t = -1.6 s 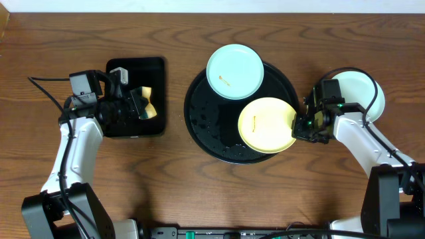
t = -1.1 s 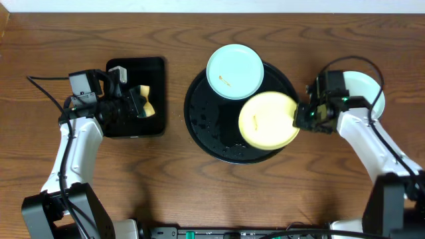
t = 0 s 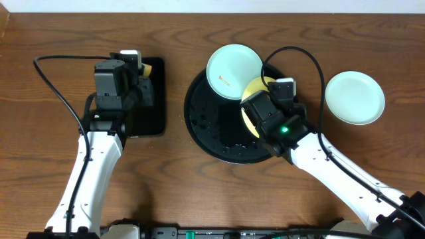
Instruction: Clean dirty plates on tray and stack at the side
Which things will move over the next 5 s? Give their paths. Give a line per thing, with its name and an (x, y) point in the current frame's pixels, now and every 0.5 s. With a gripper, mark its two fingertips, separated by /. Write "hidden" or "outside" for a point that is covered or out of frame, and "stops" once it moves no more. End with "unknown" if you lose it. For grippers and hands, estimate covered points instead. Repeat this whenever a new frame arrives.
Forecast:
yellow plate: (267, 108) (266, 122) (265, 135) (265, 136) (265, 136) (265, 136) (265, 136) (265, 136) (265, 136) (266, 136) (268, 134)
yellow and green sponge: (143, 77) (180, 88) (217, 99) (244, 123) (257, 136) (257, 137) (257, 137) (257, 138) (257, 138) (259, 136) (261, 132)
robot's left gripper: (143, 79)/(145, 79) (163, 75)/(165, 75) (218, 97)/(220, 98) (248, 126)/(249, 126) (258, 136)/(259, 137) (259, 141)/(260, 141) (258, 141)/(259, 142) (259, 140)/(260, 140) (259, 140)/(260, 141) (260, 139)/(261, 140) (260, 135)/(261, 136)
robot's right gripper: (293, 106)/(293, 106) (303, 113)/(303, 113) (295, 138)/(295, 138) stops

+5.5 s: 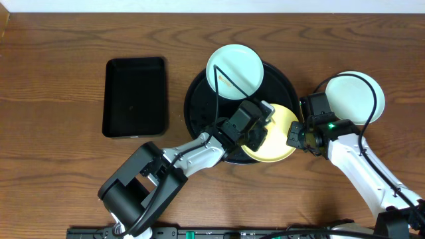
yellow and green sponge: (264, 128) (265, 127) (265, 125) (264, 122) (261, 111) (259, 110) (256, 125) (259, 125) (258, 119) (253, 122) (257, 117)
robot's left gripper: (264, 129)/(265, 130) (263, 127)/(264, 128) (264, 123)/(265, 124) (264, 119)/(265, 120) (264, 101)/(265, 102) (255, 109)/(256, 110) (257, 131)/(258, 132) (261, 125)/(262, 126) (260, 118)/(261, 119) (257, 122)/(258, 123) (257, 124)/(258, 125)

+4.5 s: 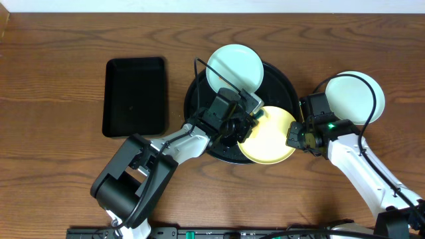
yellow plate: (267, 135) (267, 135) (267, 135) (267, 135) (275, 108) (279, 87) (264, 89) (294, 83) (344, 84) (358, 93) (355, 96)
yellow and green sponge: (253, 122) (257, 117) (262, 112) (266, 106) (201, 96) (148, 88) (142, 92) (143, 94) stops
robot's left gripper: (257, 122)/(258, 123) (257, 124)/(258, 125) (260, 119)/(261, 120) (268, 105)/(269, 106) (220, 66)/(221, 66) (142, 89)/(144, 89) (141, 91)/(142, 91) (142, 93)/(143, 92) stops
robot's right gripper: (297, 139)/(297, 139) (297, 139)/(297, 139) (297, 139)/(297, 139) (297, 139)/(297, 139) (306, 117)/(306, 117) (310, 83)/(310, 83) (283, 85)/(283, 85) (308, 78)/(308, 78) (390, 94)/(390, 94) (373, 96)/(390, 111) (304, 74)/(327, 74)

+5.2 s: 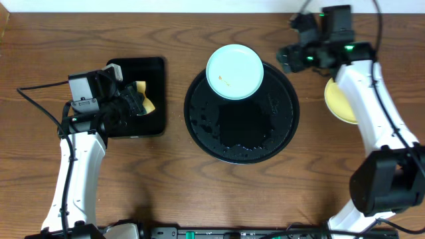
light blue plate: (235, 72) (235, 72) (228, 76) (227, 76) (225, 75) (246, 80) (282, 107) (281, 118) (280, 118) (279, 116) (276, 107)
robot's right gripper: (276, 55)/(299, 46) (237, 58)/(262, 39) (245, 63)/(257, 55) (245, 54)/(252, 48) (243, 57)/(243, 57) (278, 59)/(278, 59) (313, 102)/(313, 102) (306, 112)/(320, 113) (307, 111)/(314, 112) (303, 119)/(309, 119) (306, 119)/(306, 119)

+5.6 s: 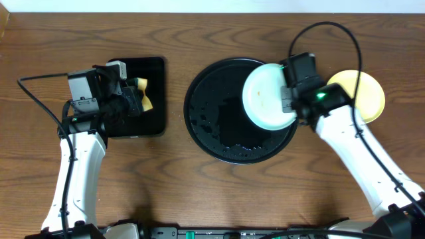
light blue plate: (272, 96) (269, 92) (268, 113) (267, 122) stops
yellow and green sponge: (142, 94) (179, 84) (220, 91) (247, 106) (257, 118) (259, 124) (260, 123) (260, 122) (260, 122) (260, 119) (260, 118)
robot's left gripper: (142, 93)/(143, 92) (180, 81)/(181, 82) (222, 89)/(224, 89) (251, 105)/(252, 106) (261, 122)/(263, 123) (258, 125)/(259, 126) (258, 123)/(259, 123) (258, 122)/(259, 123) (258, 120)/(259, 121) (259, 118)/(261, 118) (259, 115)/(260, 115)
robot's right gripper: (302, 92)/(302, 92) (300, 92)/(300, 92) (300, 116)/(300, 116) (296, 125)/(296, 125) stops

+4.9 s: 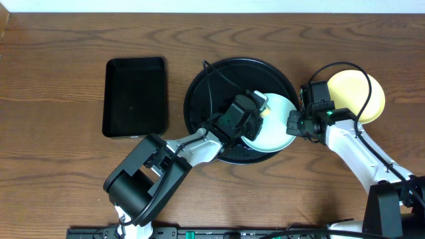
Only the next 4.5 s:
light blue plate: (268, 123) (268, 123) (268, 123) (267, 123) (267, 123) (267, 123) (270, 90) (273, 69) (285, 69) (298, 71)
yellow and green sponge: (260, 118) (260, 116) (254, 111) (244, 96) (233, 82) (222, 68) (169, 83) (138, 95) (140, 99) (140, 100)
robot's left gripper: (259, 116)/(260, 116) (259, 114)/(260, 114) (255, 107)/(256, 107) (257, 105)/(259, 106) (265, 95)/(266, 96) (216, 67)/(218, 67) (138, 87)/(140, 86) (138, 96)/(139, 95) (139, 98)/(140, 98) (139, 100)/(140, 99)
robot's right gripper: (297, 126)/(297, 126) (297, 126)/(297, 126) (297, 126)/(297, 126) (297, 126)/(297, 126) (297, 126)/(297, 126) (297, 125)/(297, 125) (299, 94)/(299, 94) (298, 66)/(298, 66) (294, 71)/(294, 71) (380, 78)/(380, 78)

